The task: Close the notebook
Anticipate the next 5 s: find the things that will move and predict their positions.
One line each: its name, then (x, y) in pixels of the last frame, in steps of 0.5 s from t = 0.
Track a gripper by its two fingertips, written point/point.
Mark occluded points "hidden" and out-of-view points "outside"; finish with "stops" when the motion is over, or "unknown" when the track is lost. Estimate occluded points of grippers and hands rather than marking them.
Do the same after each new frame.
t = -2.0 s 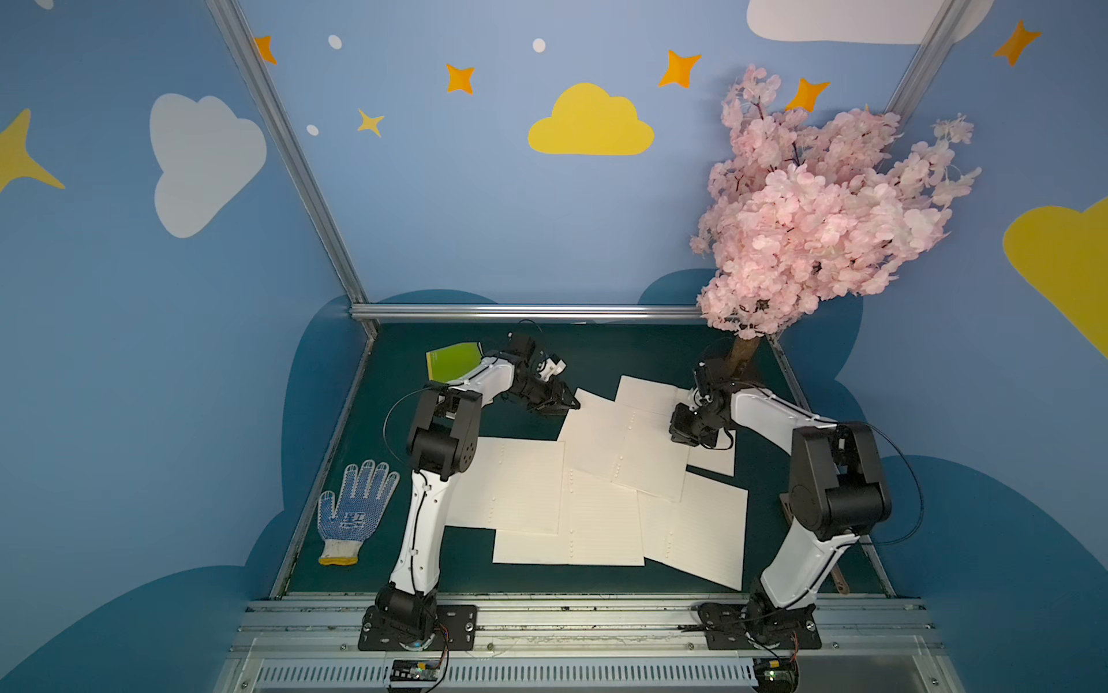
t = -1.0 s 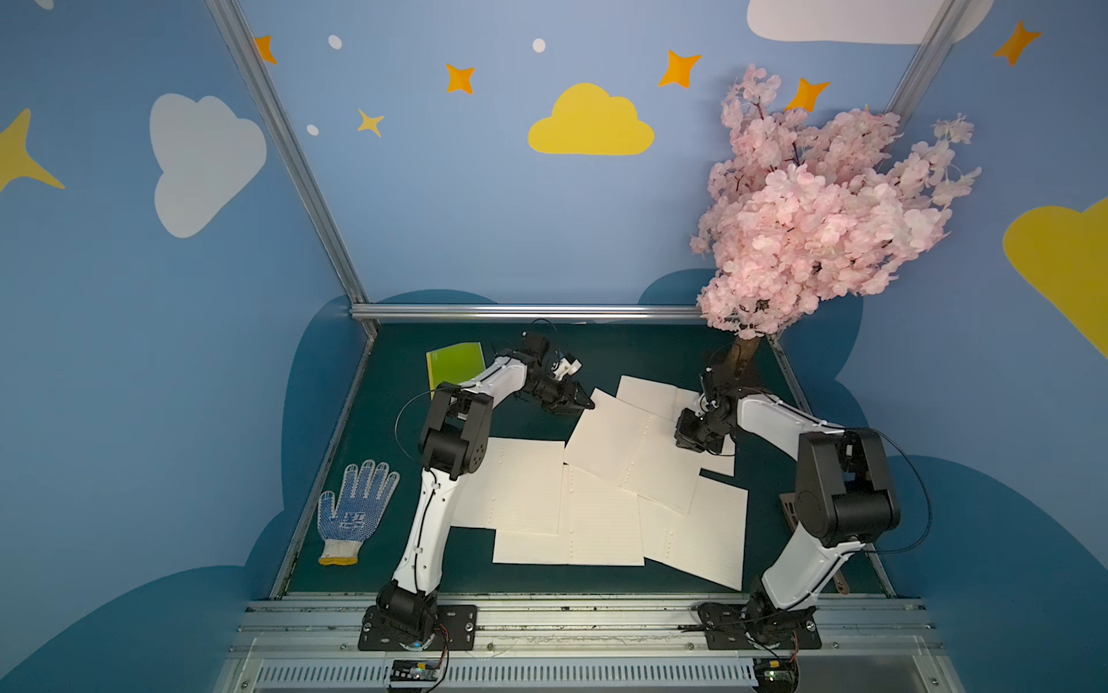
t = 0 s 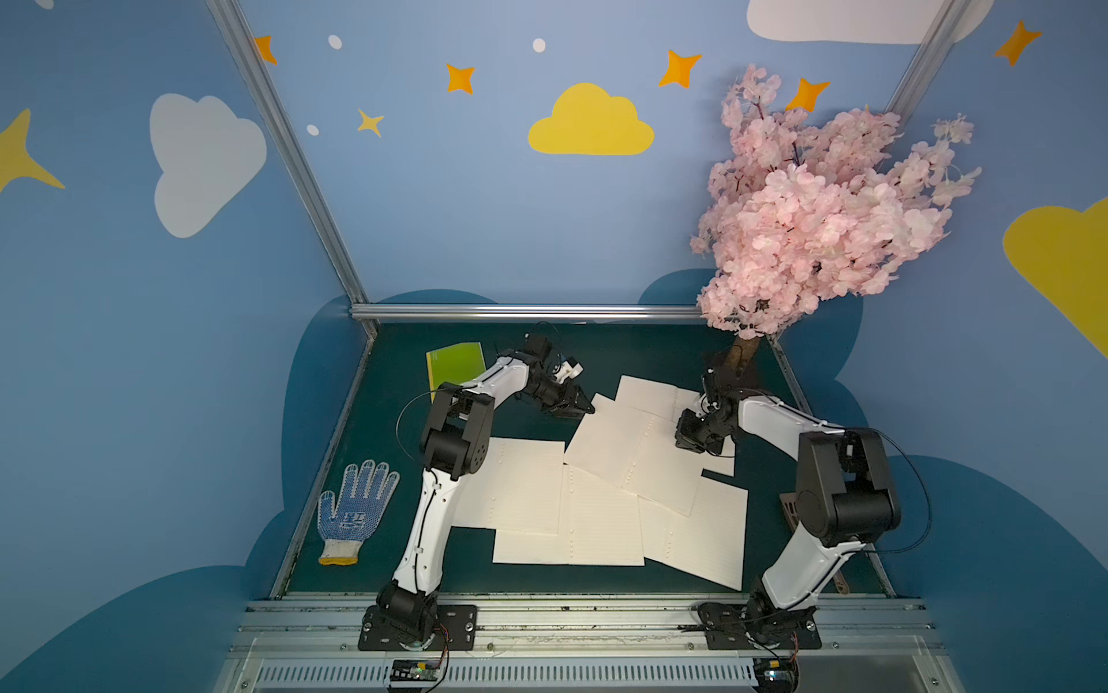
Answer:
purple notebook: (639, 452) (639, 452) (639, 452) (639, 452) (639, 452) (640, 452) (641, 452) (641, 450) (641, 450) (617, 443) (596, 436)
robot's left gripper: (584, 414)/(594, 410) (581, 419)/(593, 415) (581, 419)/(593, 416) (579, 419)/(593, 416) (575, 418)/(589, 417) (582, 424)/(594, 423) (589, 426)/(600, 423) (592, 430)/(596, 429) (591, 431)/(591, 431) (571, 421)/(571, 421) (551, 418)/(551, 418)

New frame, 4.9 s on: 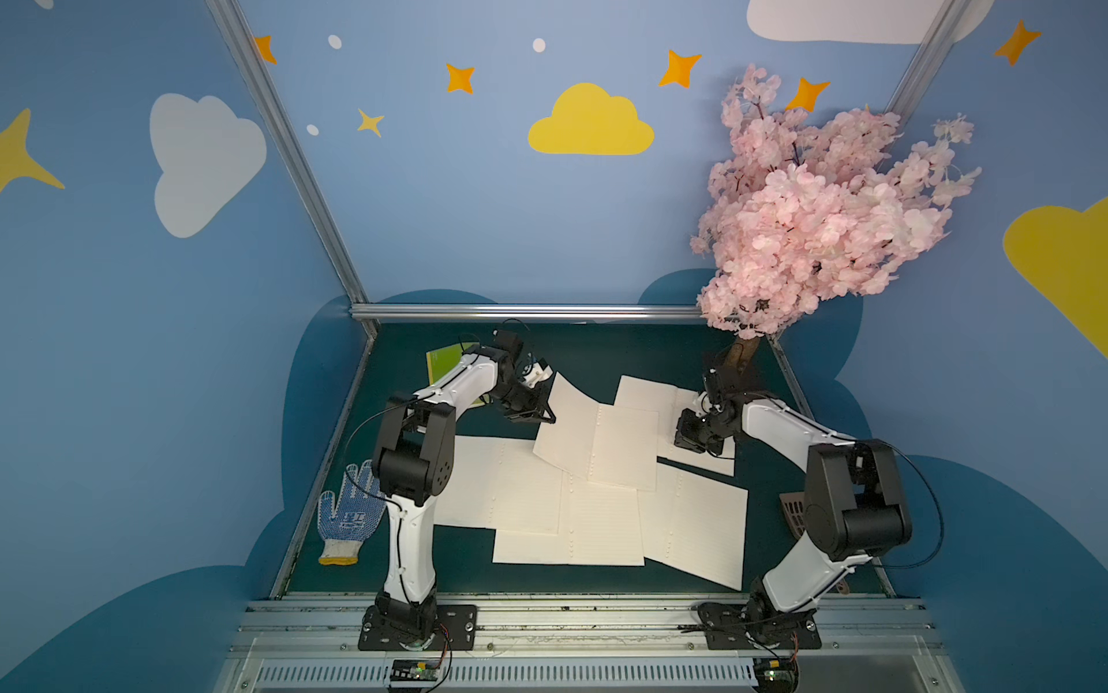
robot's left gripper: (554, 419)/(554, 419) (550, 416)/(556, 415) (569, 415)/(577, 413) (593, 411)/(602, 408) (606, 417)/(616, 414) (617, 421)/(630, 420) (609, 421)/(622, 420) (586, 429)/(601, 427) (583, 442)/(597, 440) stops
robot's right gripper: (675, 442)/(677, 443) (673, 442)/(675, 443) (673, 442)/(674, 443) (672, 442)/(675, 443) (672, 442)/(676, 444) (672, 437)/(678, 439) (666, 435)/(673, 439) (648, 437)/(658, 442) (645, 445)/(655, 450) stops

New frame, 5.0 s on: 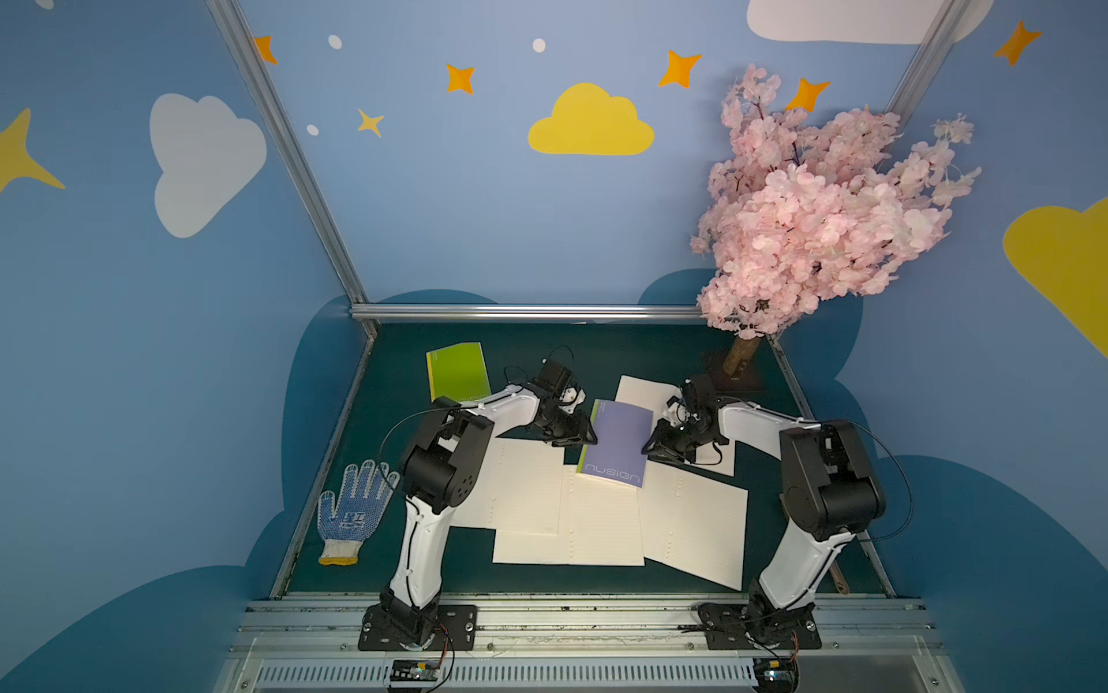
purple notebook: (615, 444) (618, 444) (620, 442) (618, 438) (615, 431) (580, 401) (560, 386) (549, 380) (540, 376) stops
robot's left gripper: (580, 443)/(596, 441) (588, 444)/(601, 440) (592, 441)/(603, 436) (593, 438)/(595, 437) (589, 426)/(589, 426) (566, 398)/(566, 397) (540, 382)/(540, 381) (522, 375)/(522, 375) (517, 375)/(518, 374) (508, 378)/(515, 376) (488, 383)/(501, 380)

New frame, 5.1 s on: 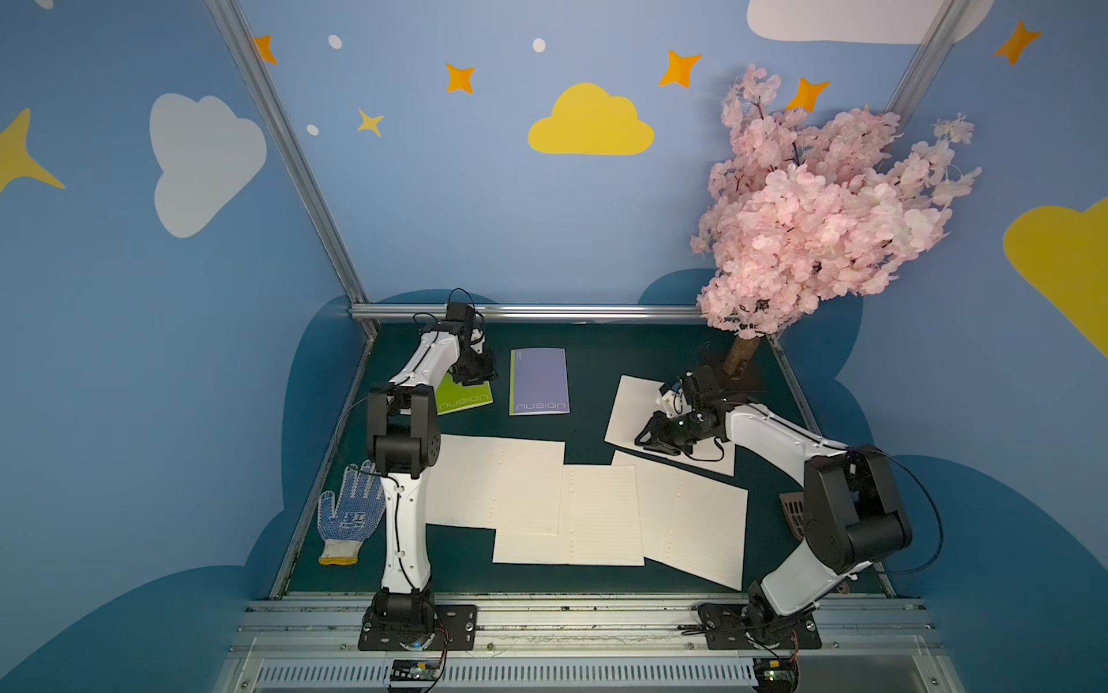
robot's left gripper: (483, 380)/(496, 377) (491, 379)/(504, 375) (496, 386)/(509, 382) (493, 393)/(506, 389) (491, 395)/(503, 391) (474, 400)/(487, 395) (476, 402)/(489, 396) (505, 392)/(519, 387) (544, 402)/(559, 397) (576, 416)/(593, 412) (590, 434)/(609, 429)
robot's right gripper: (636, 442)/(644, 445) (636, 442)/(644, 446) (636, 442)/(644, 446) (636, 442)/(644, 446) (636, 444)/(644, 447) (636, 445)/(644, 449) (636, 445)/(644, 448) (643, 444)/(651, 448) (670, 442)/(679, 447) (700, 439)/(708, 445) (721, 443)/(729, 450)

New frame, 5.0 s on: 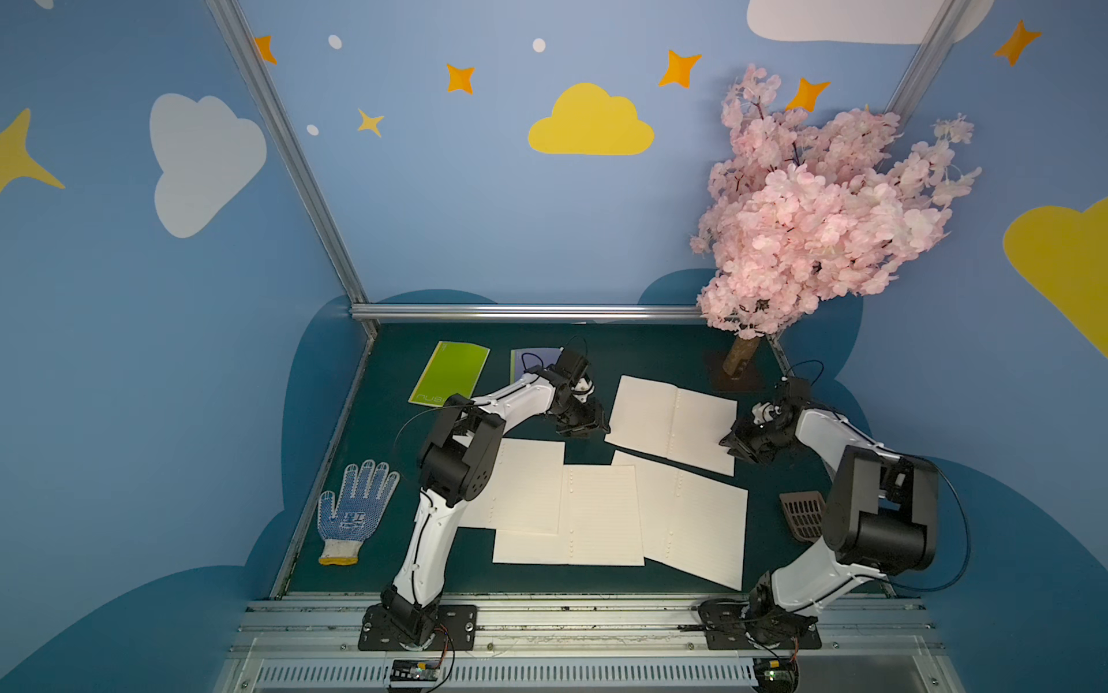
yellow notebook: (673, 423) (673, 423) (673, 423) (676, 423) (679, 423) (684, 423) (680, 421) (657, 415) (632, 411) (616, 409) (615, 409)
robot's left gripper: (590, 434)/(609, 429) (596, 435)/(614, 429) (603, 437)/(621, 432) (609, 437)/(625, 430) (615, 435)/(628, 428) (622, 431)/(624, 430) (621, 428)/(621, 428) (595, 417)/(595, 417) (571, 415)/(571, 415) (558, 415)/(558, 415) (557, 414)/(558, 414)
robot's right gripper: (721, 443)/(729, 450) (727, 446)/(735, 454) (728, 449)/(735, 457) (727, 452)/(735, 460) (725, 454)/(732, 461) (724, 454)/(731, 461) (723, 454)/(729, 461) (721, 452)/(727, 459) (704, 437)/(710, 443) (688, 435)/(695, 440) (673, 432)/(680, 437)

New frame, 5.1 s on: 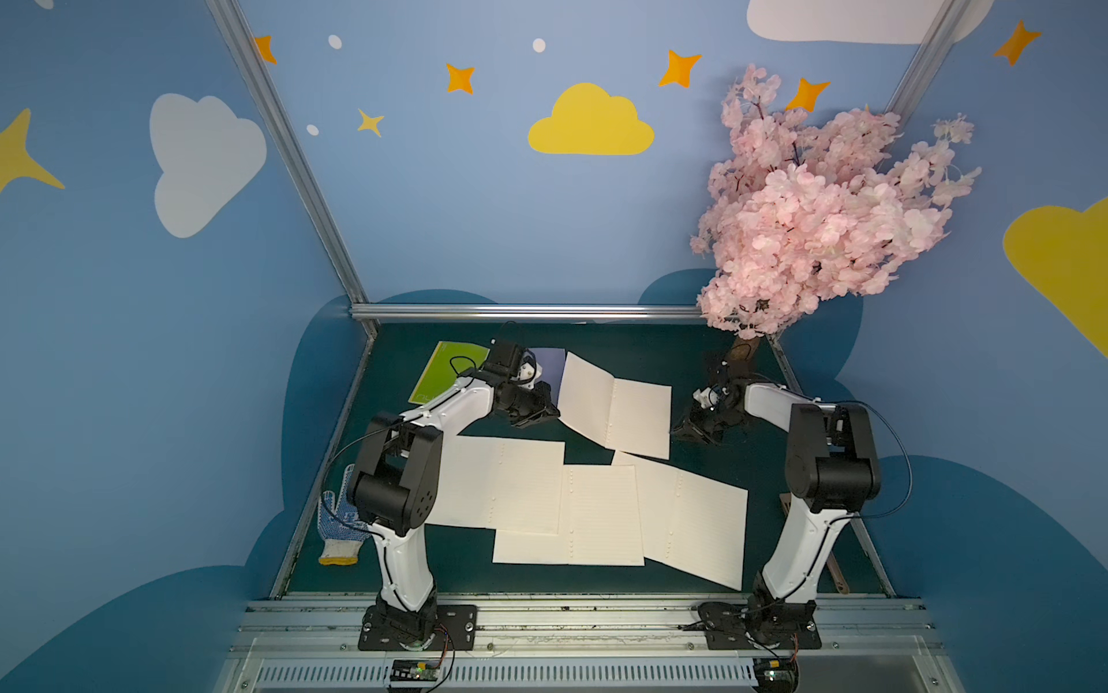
yellow notebook: (615, 409) (617, 407) (626, 410) (632, 414) (637, 418) (637, 418) (637, 418) (637, 418) (637, 418) (634, 414) (630, 404)
robot's left gripper: (558, 413)/(558, 413) (567, 412)/(571, 410) (592, 406)/(597, 405) (623, 410)/(631, 408) (625, 408)/(634, 407) (612, 421)/(621, 420) (599, 434)/(609, 432) (594, 441)/(604, 439) (596, 440)/(606, 439) (601, 438)/(610, 436) (597, 430)/(606, 428)

